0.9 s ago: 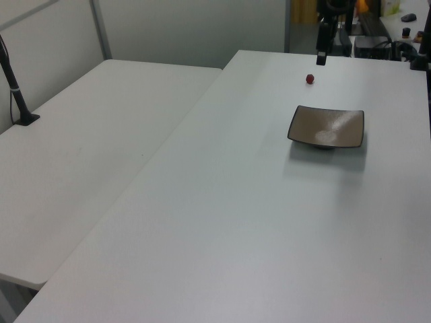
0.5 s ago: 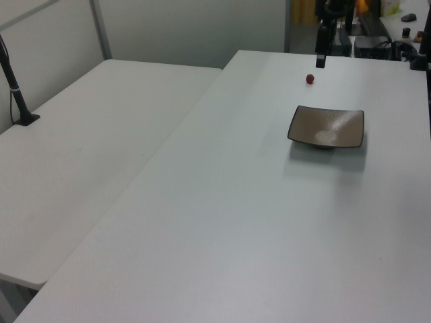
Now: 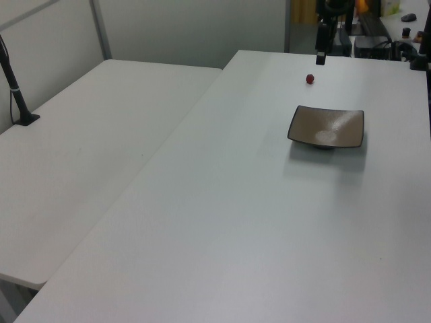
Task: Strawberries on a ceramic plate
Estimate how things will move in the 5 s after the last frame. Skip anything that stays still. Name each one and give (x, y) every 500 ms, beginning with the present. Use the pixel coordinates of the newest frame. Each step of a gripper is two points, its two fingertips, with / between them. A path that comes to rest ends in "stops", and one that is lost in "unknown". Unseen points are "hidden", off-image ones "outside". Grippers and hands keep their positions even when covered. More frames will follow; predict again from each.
gripper: (327, 53)/(321, 65) (325, 41)/(317, 51) (319, 37)/(310, 47) (326, 33)/(314, 43) (317, 37)/(304, 46) (325, 35)/(314, 45) (329, 44)/(316, 55) (321, 64)/(307, 72) (316, 72)/(303, 80) (311, 77)/(305, 81) (307, 74)/(303, 78)

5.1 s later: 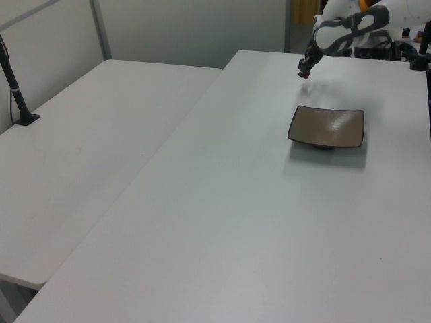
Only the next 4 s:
red strawberry: (306, 74) (311, 61) (316, 59) (327, 90) (339, 118) (330, 127) (329, 133) stops
gripper: (306, 73)/(302, 76) (311, 57)/(307, 60) (314, 59)/(311, 62) (325, 95)/(324, 99) (337, 120)/(336, 125) (323, 124)/(322, 129) (317, 114)/(314, 127) (310, 71)/(300, 83) (326, 45)/(318, 56)

